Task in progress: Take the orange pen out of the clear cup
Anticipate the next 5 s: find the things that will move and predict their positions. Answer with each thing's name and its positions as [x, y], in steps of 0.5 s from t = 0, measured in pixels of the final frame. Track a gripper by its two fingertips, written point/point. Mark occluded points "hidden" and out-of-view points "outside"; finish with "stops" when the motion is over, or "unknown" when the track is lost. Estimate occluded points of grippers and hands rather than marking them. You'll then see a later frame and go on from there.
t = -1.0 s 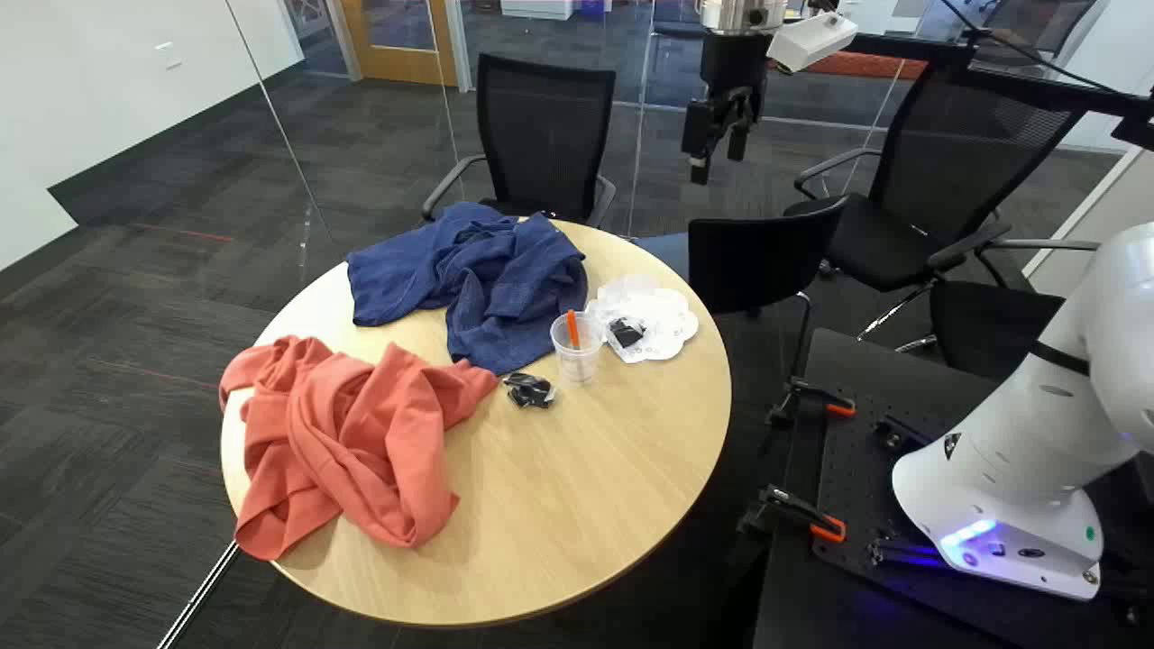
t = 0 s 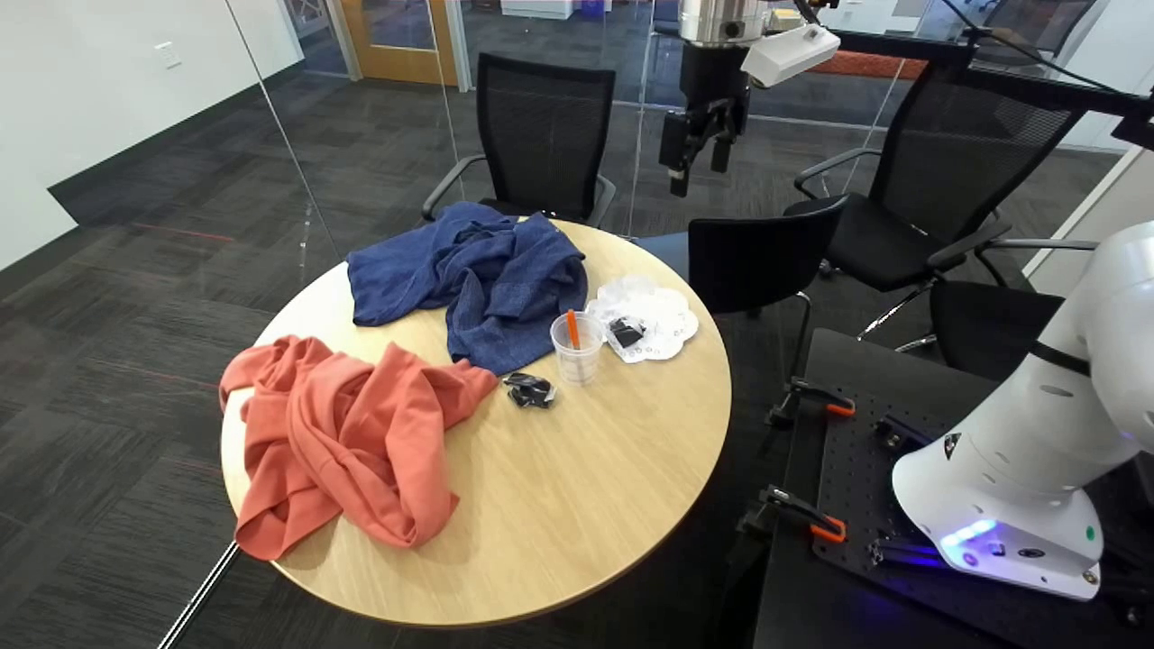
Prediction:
gripper: [714, 171]/[677, 193] [660, 216]/[613, 236] [636, 251]/[584, 269] [635, 251]/[584, 270] [616, 273]/[566, 290] [613, 296]/[563, 312] [608, 307]/[567, 320] [599, 311]/[564, 322] [586, 320]/[563, 328] stops

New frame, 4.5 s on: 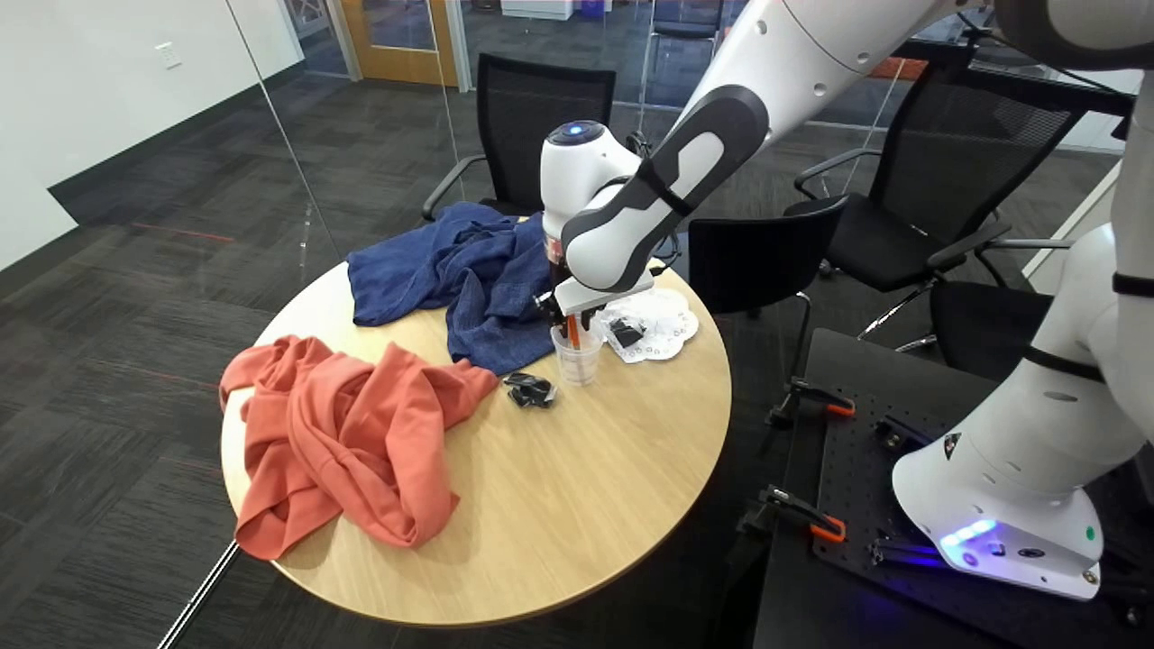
orange pen: [575, 343] [579, 344] [582, 346] [581, 339] [581, 309] [586, 336] [591, 373] [569, 411] [549, 449] [542, 475] [544, 485]
gripper: [584, 325]/[564, 332] [586, 324]/[566, 332] [579, 329]/[571, 332] [576, 313]/[567, 317] [579, 282]/[570, 286] [583, 291]/[573, 295] [585, 340]/[575, 345] [562, 379]/[553, 384] [540, 416]/[531, 421] [530, 442]/[522, 449] [532, 455]/[524, 462]

